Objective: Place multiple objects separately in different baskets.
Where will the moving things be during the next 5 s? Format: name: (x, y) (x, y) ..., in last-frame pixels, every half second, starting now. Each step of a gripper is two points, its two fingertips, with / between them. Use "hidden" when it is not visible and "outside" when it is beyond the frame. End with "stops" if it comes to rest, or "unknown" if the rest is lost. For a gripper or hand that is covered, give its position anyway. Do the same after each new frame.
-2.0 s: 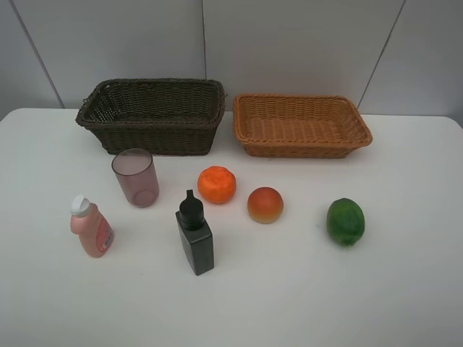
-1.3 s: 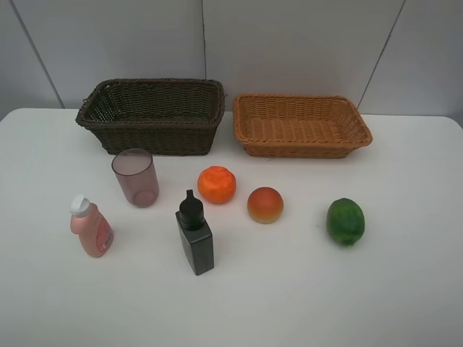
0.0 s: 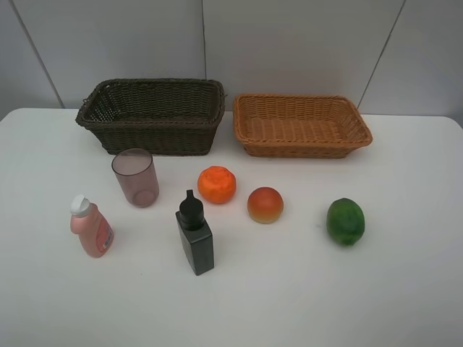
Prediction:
green lime: (345, 221) (345, 221) (345, 221) (345, 221) (345, 221) (345, 221) (346, 222) (350, 223) (350, 223) (338, 163) (311, 133)
gripper: outside (416, 200)/(462, 202) (359, 194)/(422, 198) (328, 202)/(385, 207) (322, 211)/(378, 217) (319, 222)/(373, 228) (323, 231)/(369, 235) (327, 230)/(367, 231) (326, 231)/(367, 231) (314, 177)/(356, 169) (291, 143)/(328, 137)

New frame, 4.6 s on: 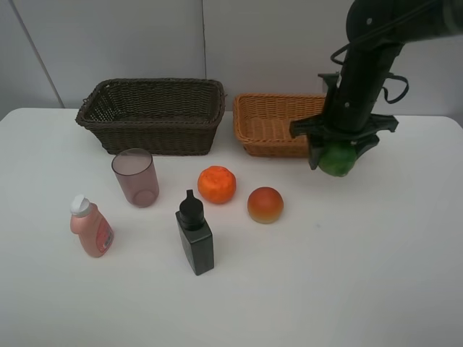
green lime: (336, 155) (308, 130) (284, 111) (276, 115) (276, 118) (276, 119) (276, 119) hidden (276, 119) stops
gripper: (313, 169)/(354, 160) (288, 139)/(324, 133) (267, 118)/(300, 114) (257, 123)/(292, 118) (258, 121)/(295, 117) (269, 146)/(302, 136) (281, 186)/(305, 166) (270, 214)/(286, 191) (265, 224)/(279, 198) (263, 233)/(276, 205) (264, 238)/(275, 207)

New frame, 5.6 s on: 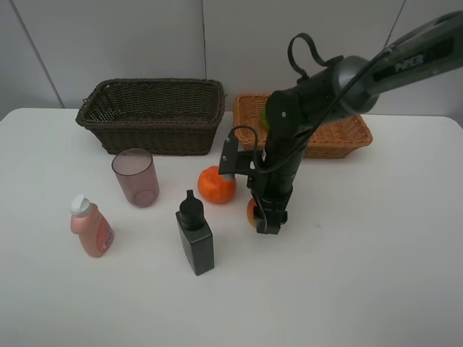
red-yellow peach: (265, 211) (265, 211) (268, 205) (280, 170) (305, 122) (323, 106) (325, 109) (323, 115) (321, 121) stops
gripper: (267, 233)/(273, 208) (267, 233)/(273, 208) (267, 228)/(279, 204) (268, 189)/(294, 168) (285, 134)/(324, 120) (304, 115)/(341, 107) (308, 117)/(341, 111) (303, 117)/(340, 111) (298, 116)/(338, 110) (281, 125)/(326, 119) (234, 136)/(286, 131)

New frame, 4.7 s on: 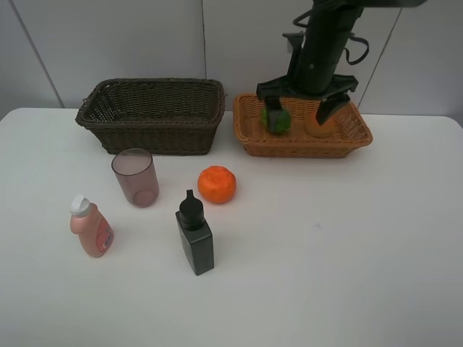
gripper: (273, 130)/(320, 124) (214, 140)/(268, 136) (203, 151)/(256, 149) (194, 163)/(246, 164) (193, 171)/(243, 172) (194, 177)/(243, 177) (195, 182)/(243, 182) (195, 188)/(243, 187) (197, 190)/(243, 190) (199, 191)/(242, 190) (204, 188)/(243, 187)

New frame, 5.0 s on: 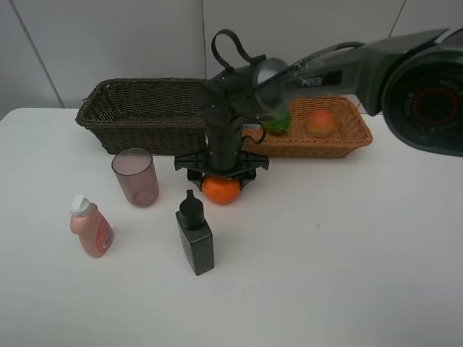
orange: (221, 185) (253, 148) (284, 111) (306, 100) (310, 113) (308, 125) (307, 129) stops
gripper: (201, 191)/(241, 190) (232, 152)/(273, 152) (262, 114)/(304, 113) (284, 101)/(325, 101) (289, 112)/(329, 113) (288, 114)/(330, 117) (277, 122)/(323, 119) (234, 155)/(291, 139) (189, 195)/(256, 169) (151, 216)/(226, 189) (155, 226)/(223, 199)

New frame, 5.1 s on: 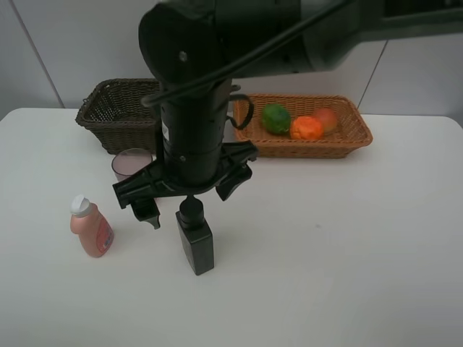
black bottle: (195, 235) (195, 235) (195, 235) (196, 235) (198, 236) (198, 236) (194, 221) (182, 132) (180, 63) (191, 80) (187, 102)
gripper: (157, 228)/(224, 200) (161, 240)/(223, 212) (159, 245)/(219, 218) (163, 243)/(217, 218) (179, 238)/(207, 225) (183, 237)/(205, 227) (179, 223)/(202, 212) (167, 130)/(194, 122) (166, 60)/(192, 54) (180, 79)/(201, 74) (176, 101)/(198, 96)

